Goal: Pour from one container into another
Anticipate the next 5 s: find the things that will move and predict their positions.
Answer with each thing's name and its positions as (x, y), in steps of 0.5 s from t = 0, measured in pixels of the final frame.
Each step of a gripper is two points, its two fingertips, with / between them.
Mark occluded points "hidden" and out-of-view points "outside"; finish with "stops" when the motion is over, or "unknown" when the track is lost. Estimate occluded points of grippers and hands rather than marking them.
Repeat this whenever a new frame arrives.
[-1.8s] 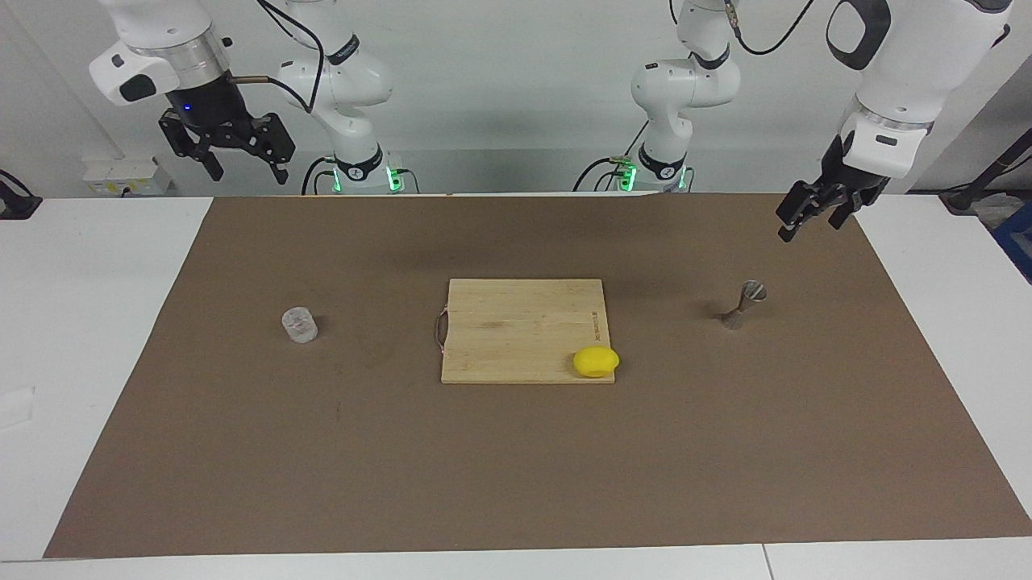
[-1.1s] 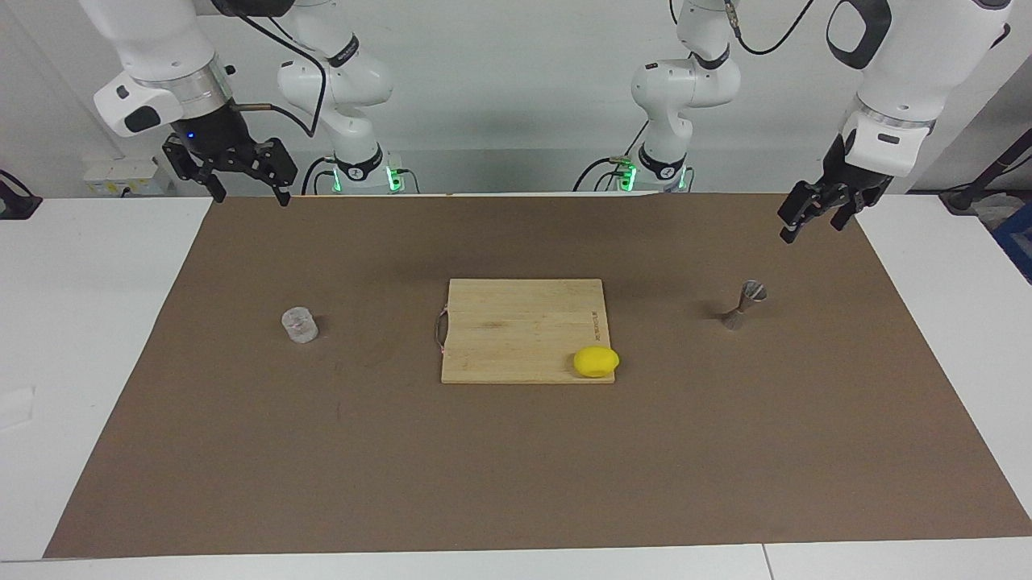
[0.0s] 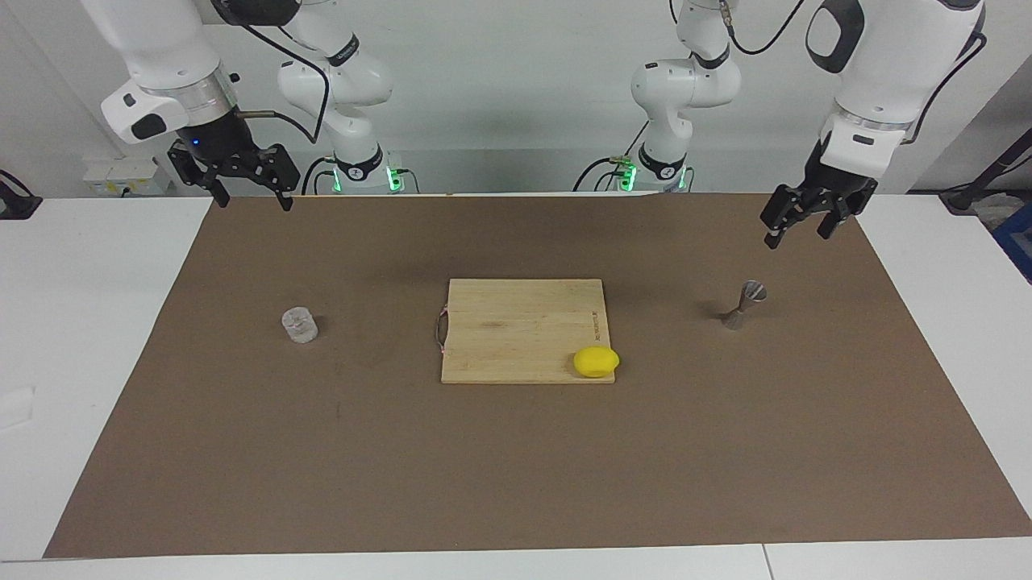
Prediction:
robot's left gripper: (775, 243)/(824, 234) (735, 245)/(788, 242) (750, 247)/(797, 262) (763, 249)/(802, 286) (763, 247)/(783, 291) (766, 262)/(781, 307) (755, 269)/(770, 312) (753, 273)/(768, 314) (749, 272)/(765, 312) stops

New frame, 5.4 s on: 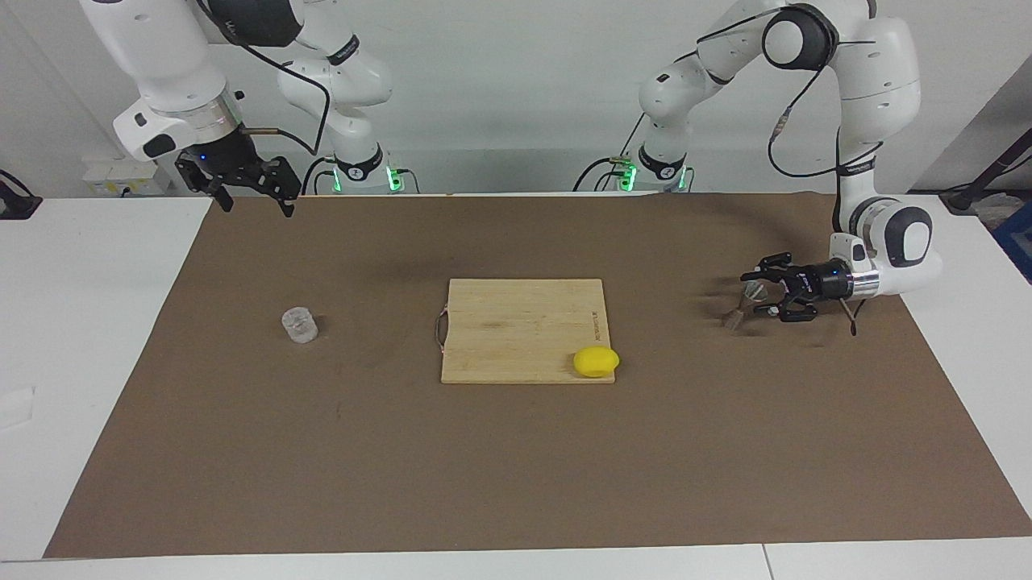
metal jigger: (743, 304) (742, 304) (712, 303) (663, 286) (600, 284) (536, 291) (500, 294) (492, 300) stops
robot's left gripper: (744, 280)/(756, 309) (743, 284)/(751, 305) (713, 281)/(718, 302) (668, 264)/(671, 286) (602, 260)/(606, 282) (532, 272)/(538, 294) (485, 272)/(492, 293) (482, 282)/(491, 302) (507, 283)/(524, 320) (581, 295)/(597, 330) (670, 284)/(683, 316)
robot's right gripper: (231, 207)/(288, 212) (231, 207)/(288, 212) (231, 206)/(288, 211) (231, 206)/(288, 211) (231, 206)/(288, 211) (231, 206)/(288, 211) (235, 208)/(290, 216) (254, 214)/(295, 235) (260, 241)/(272, 275) (265, 284)/(261, 324) (262, 299)/(260, 338)

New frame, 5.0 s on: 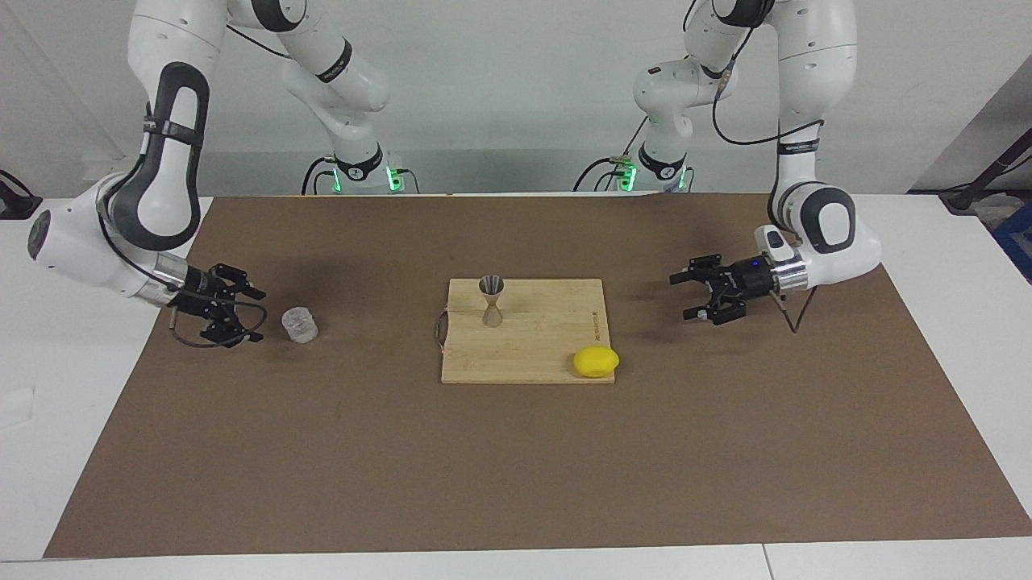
small clear cup: (300, 324) (300, 324) (300, 324) (300, 323) (300, 321) (322, 314) (376, 305) (430, 299) (456, 291) (464, 288) (464, 287)
robot's left gripper: (674, 283)/(687, 315) (772, 276)/(781, 307) (827, 257)/(837, 294) (808, 231)/(837, 275) (809, 237)/(852, 274) (798, 245)/(850, 263) (766, 255)/(812, 252) (764, 255)/(811, 252) (788, 233)/(835, 224) (790, 230)/(839, 221) (769, 229)/(819, 222)
robot's right gripper: (262, 299)/(260, 338) (278, 307)/(277, 345) (293, 308)/(292, 345) (304, 309)/(303, 344) (310, 318)/(309, 337) (326, 309)/(324, 330) (382, 304)/(380, 326) (437, 299)/(437, 321) (454, 292)/(456, 313) (461, 289)/(464, 309) (465, 287)/(470, 306)

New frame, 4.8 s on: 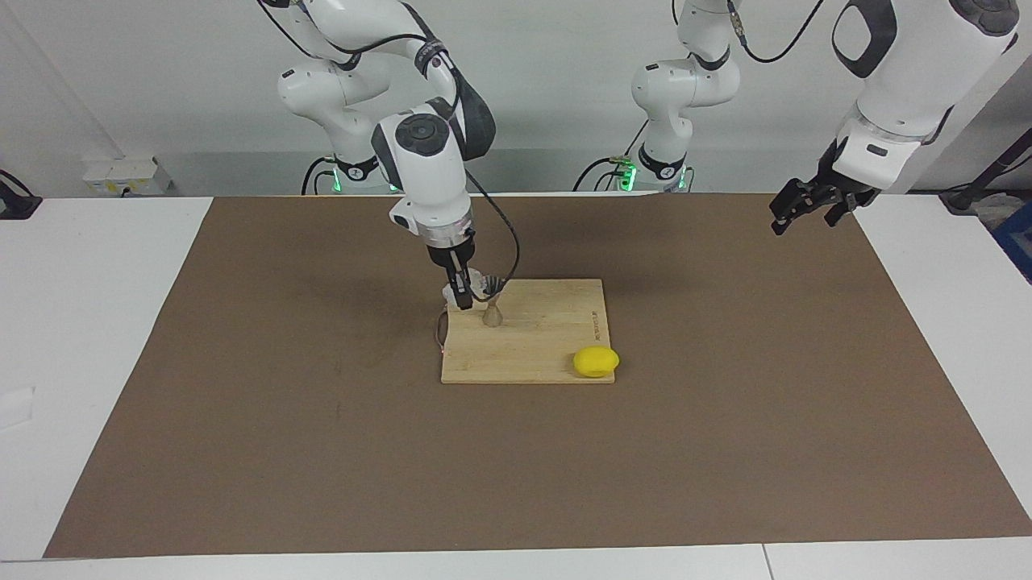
small clear cup: (464, 287) (464, 288) (464, 288) (464, 288) (464, 288) (466, 287) (464, 287) (431, 297) (386, 311) (359, 319) (354, 324)
robot's right gripper: (462, 288)/(466, 307) (461, 289)/(467, 307) (462, 288)/(469, 306) (459, 289)/(468, 307) (459, 289)/(467, 307) (462, 288)/(470, 306) (461, 288)/(467, 307) (436, 297)/(439, 317) (386, 311)/(386, 331) (366, 318)/(365, 338) (360, 320)/(359, 340)

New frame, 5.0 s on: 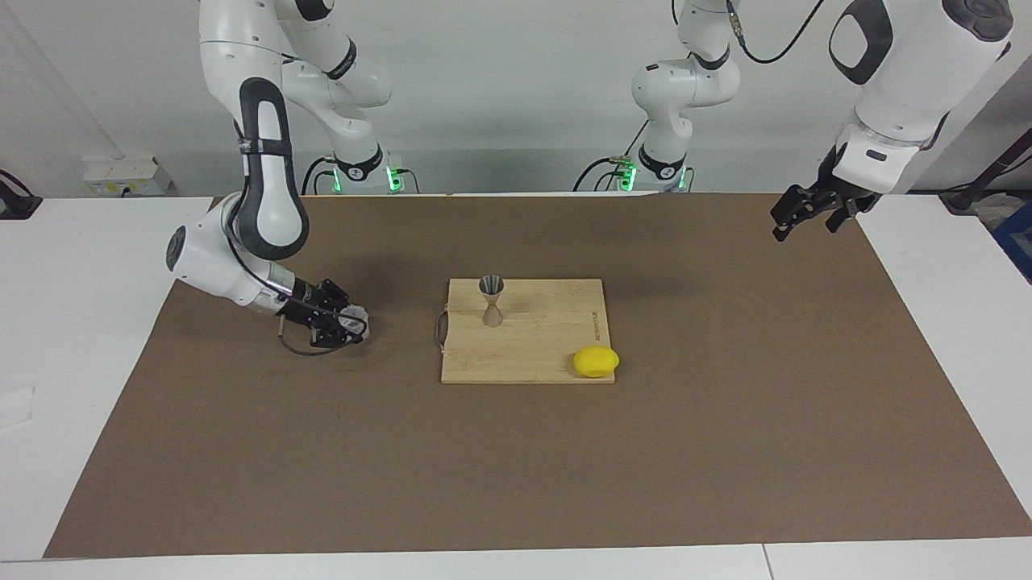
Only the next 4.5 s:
robot's right gripper: (361, 320)/(360, 340) (350, 315)/(347, 344) (333, 311)/(326, 347) (306, 298)/(307, 331) (310, 297)/(342, 316) (294, 272)/(338, 283) (245, 248)/(296, 258) (230, 238)/(286, 246) (234, 234)/(290, 241) (232, 227)/(288, 234)

